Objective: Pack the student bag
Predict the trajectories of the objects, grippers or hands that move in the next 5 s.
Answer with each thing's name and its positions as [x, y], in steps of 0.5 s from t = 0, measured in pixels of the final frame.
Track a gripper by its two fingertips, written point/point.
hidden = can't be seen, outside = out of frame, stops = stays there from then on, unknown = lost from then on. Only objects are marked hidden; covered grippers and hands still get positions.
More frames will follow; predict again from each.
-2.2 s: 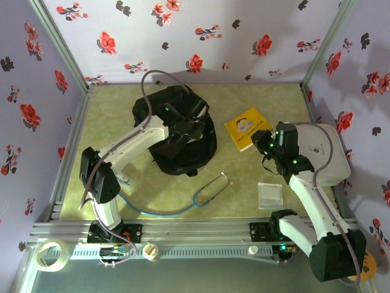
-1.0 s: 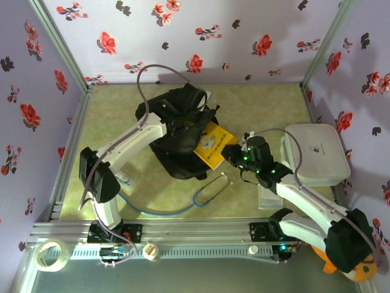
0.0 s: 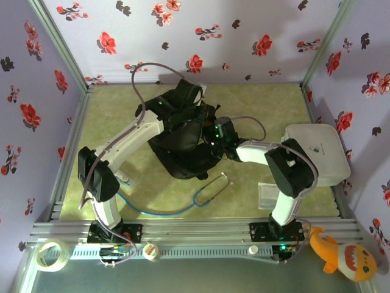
black backpack: [180, 132] [180, 132] [183, 132] [183, 132] [183, 132] [183, 131] [189, 126] [189, 126] [189, 126] [194, 123] [200, 119]
robot's left gripper: [205, 112]/[205, 112] [203, 110]/[203, 110] [188, 113]/[204, 113] [145, 147]/[156, 140] [152, 147]/[156, 144] [157, 143]/[157, 143] [168, 137]/[168, 137] [158, 146]/[162, 143] [161, 142]/[165, 139] [172, 132]/[172, 132] [180, 125]/[180, 125]
robot's right gripper: [200, 133]/[201, 135] [201, 133]/[205, 140] [238, 128]/[242, 139] [235, 138]/[243, 148] [219, 147]/[228, 155] [219, 136]/[224, 140] [230, 123]/[237, 128] [241, 127]/[250, 133] [233, 128]/[242, 135] [212, 130]/[221, 134] [197, 147]/[206, 150]

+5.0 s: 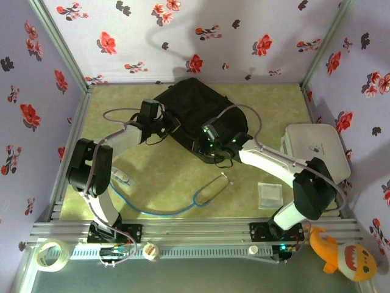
black backpack: [200, 119] [200, 119] [200, 119] [200, 119] [199, 119] [199, 119] [197, 118] [193, 116] [190, 113] stops
robot's left gripper: [180, 125]/[180, 125] [180, 125]/[180, 125] [180, 125]/[180, 125] [177, 125]/[177, 125] [175, 126]/[175, 126] [174, 125]/[174, 125] [176, 128]/[176, 128] [165, 122]/[166, 121] [159, 134]/[168, 126] [186, 143]/[191, 137] [188, 139]/[188, 139]
robot's right gripper: [197, 147]/[206, 150] [197, 149]/[204, 151] [199, 149]/[202, 150] [209, 148]/[209, 148] [220, 152]/[220, 152] [235, 150]/[235, 150] [242, 147]/[242, 147] [227, 146]/[227, 146] [211, 143]/[211, 143] [211, 142]/[211, 142] [215, 138]/[215, 138]

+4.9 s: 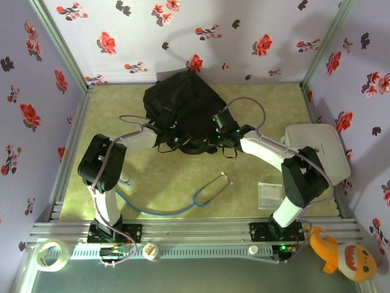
black backpack: [188, 111] [186, 112] [185, 113] [183, 114] [181, 114] [181, 114] [181, 114] [181, 114] [177, 114] [170, 112] [170, 112]
robot's left gripper: [188, 139]/[188, 139] [188, 139]/[188, 139] [186, 137]/[186, 137] [171, 136]/[171, 136] [168, 136]/[168, 136] [168, 136]/[168, 136] [168, 136]/[168, 136] [168, 136]/[168, 136] [152, 137]/[158, 132] [143, 151]/[150, 141] [149, 144]/[152, 140]
robot's right gripper: [213, 139]/[213, 139] [224, 139]/[224, 139] [227, 135]/[227, 135] [230, 136]/[230, 136] [214, 137]/[219, 138] [195, 152]/[202, 150] [198, 149]/[199, 149] [218, 141]/[218, 141] [201, 143]/[201, 143] [172, 148]/[172, 148] [175, 151]/[175, 151]

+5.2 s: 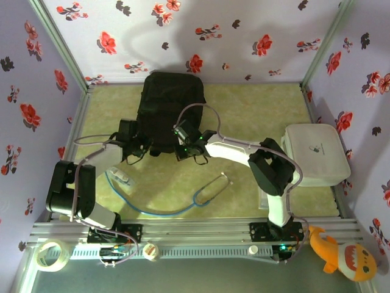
black backpack: [170, 112] [170, 112] [171, 113] [171, 114] [172, 114] [172, 115] [172, 118] [173, 120] [174, 122] stops
robot's left gripper: [150, 143]/[151, 142] [150, 144]/[151, 143] [150, 139]/[160, 134] [178, 136]/[186, 137] [182, 140]/[188, 141] [187, 141]/[187, 141] [184, 144]/[184, 144] [183, 155]/[183, 155] [185, 147]/[192, 149] [188, 148]/[196, 149] [192, 148]/[192, 148]
robot's right gripper: [181, 151]/[181, 151] [197, 137]/[197, 137] [196, 144]/[196, 144] [197, 143]/[197, 143] [197, 142]/[197, 142] [201, 138]/[201, 138] [204, 134]/[204, 134] [214, 129]/[214, 129] [208, 135]/[208, 135] [209, 140]/[212, 140] [209, 134]/[211, 134]

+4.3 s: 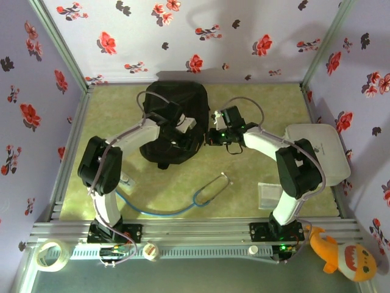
black backpack: [175, 123] [175, 123] [175, 123] [175, 123] [176, 123] [176, 123] [176, 123] [180, 128] [190, 136] stops
robot's left gripper: [188, 146]/[196, 148] [191, 148]/[194, 148] [192, 148]/[192, 148] [193, 148]/[193, 148] [194, 148]/[194, 148] [193, 148]/[193, 148] [193, 148]/[193, 148] [199, 154]/[200, 154] [195, 137]/[206, 139] [192, 120]/[202, 119] [200, 118]/[207, 117]
robot's right gripper: [206, 140]/[206, 140] [210, 136]/[214, 137] [206, 133]/[212, 134] [209, 140]/[209, 140] [204, 142]/[204, 142] [208, 143]/[208, 143] [212, 130]/[212, 130] [219, 138]/[219, 138] [226, 136]/[239, 140] [222, 125]/[236, 129] [221, 128]/[234, 133]

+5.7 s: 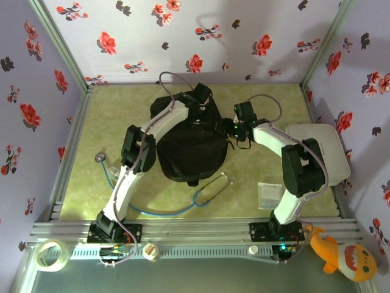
robot's left gripper: [200, 122]/[206, 123] [201, 122]/[201, 122] [194, 122]/[194, 122] [171, 127]/[171, 127] [164, 130]/[164, 130] [141, 122]/[156, 118] [138, 127]/[157, 121] [120, 155]/[139, 146] [113, 179]/[122, 170] [116, 179]/[125, 170] [116, 180]/[124, 172]
robot's right gripper: [220, 128]/[232, 134] [220, 132]/[231, 137] [221, 135]/[231, 139] [224, 135]/[231, 138] [219, 120]/[229, 122] [243, 149]/[260, 155] [257, 181]/[274, 190] [253, 178]/[270, 188] [249, 171]/[265, 180] [246, 171]/[262, 180] [243, 168]/[260, 176]

